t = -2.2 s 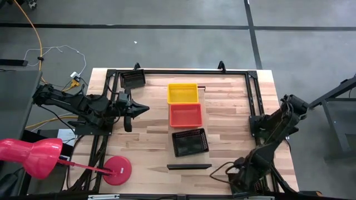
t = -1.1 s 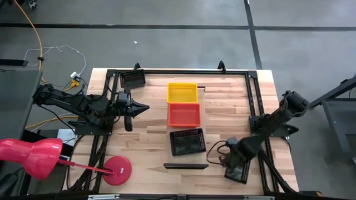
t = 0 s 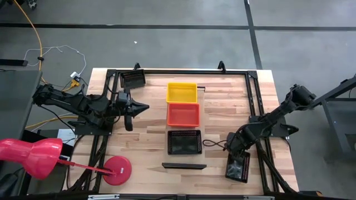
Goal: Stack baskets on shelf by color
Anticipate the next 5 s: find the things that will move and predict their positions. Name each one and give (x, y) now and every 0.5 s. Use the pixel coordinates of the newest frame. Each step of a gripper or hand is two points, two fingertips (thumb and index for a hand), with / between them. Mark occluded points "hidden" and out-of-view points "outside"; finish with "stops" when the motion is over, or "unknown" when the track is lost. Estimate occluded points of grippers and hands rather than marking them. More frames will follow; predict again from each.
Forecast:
black mesh basket: (238, 167) (238, 163) (221, 153) (193, 142) (186, 142) stops
robot's left gripper: (149, 106)/(149, 106) (149, 104)/(149, 104) (149, 104)/(149, 104) (149, 104)/(149, 104) (149, 104)/(149, 104) (149, 104)/(149, 104) (149, 104)/(149, 104) (149, 106)/(149, 106) (143, 101)/(145, 103) (131, 84)/(137, 83) (118, 83)/(123, 81)
robot's right gripper: (240, 154)/(243, 147) (247, 149)/(248, 149) (234, 150)/(234, 150) (200, 144)/(200, 144) (202, 144)/(202, 144) (202, 145)/(202, 145) (198, 145)/(204, 144) (205, 130)/(212, 126) (226, 115)/(233, 111) (226, 111)/(232, 109) (225, 112)/(230, 110)

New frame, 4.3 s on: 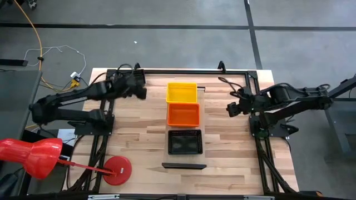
black mesh basket: (133, 79) (133, 79) (133, 79) (135, 78) (139, 75) (145, 77) (164, 106) (176, 138) (181, 142) (188, 136) (190, 136)
robot's left gripper: (138, 87)/(143, 89) (123, 81)/(128, 79) (118, 87)/(124, 85) (123, 87)/(124, 86) (122, 76)/(122, 76) (133, 87)/(133, 87) (150, 110)/(150, 110) (155, 140)/(155, 140) (163, 147)/(163, 147) (170, 141)/(170, 141) (173, 143)/(173, 143)
robot's right gripper: (227, 109)/(232, 108) (225, 112)/(231, 110) (225, 112)/(230, 109) (224, 111)/(229, 109) (223, 109)/(228, 107) (221, 106)/(226, 104) (221, 104)/(226, 102) (222, 102)/(227, 100) (223, 99)/(228, 98) (223, 97)/(229, 96) (226, 97)/(232, 95)

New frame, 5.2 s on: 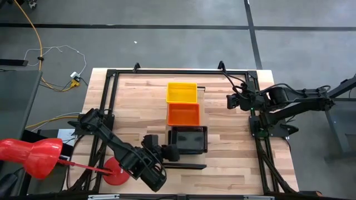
robot's left gripper: (172, 146)/(172, 146) (170, 145)/(170, 145) (168, 144)/(171, 144) (158, 132)/(164, 134) (148, 117)/(153, 124) (144, 115)/(145, 116) (156, 97)/(156, 97) (156, 96)/(156, 96) (140, 109)/(140, 109) (134, 112)/(134, 112) (137, 112)/(137, 112)
robot's right gripper: (227, 96)/(233, 95) (227, 96)/(233, 95) (227, 96)/(233, 95) (225, 103)/(231, 100) (227, 130)/(229, 124) (220, 146)/(219, 139) (216, 143)/(216, 136) (215, 138)/(216, 131) (210, 126)/(212, 120) stops

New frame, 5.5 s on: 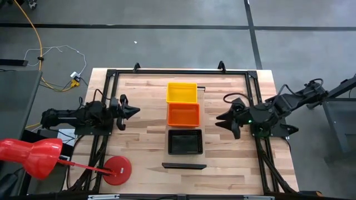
human hand: outside outside outside outside outside outside outside (0, 176)/(7, 173) (0, 181)/(5, 178) stops
robot's right gripper: (215, 124)/(216, 119) (229, 114)/(229, 113) (230, 114)/(230, 114) (227, 115)/(227, 115) (223, 116)/(223, 116) stops

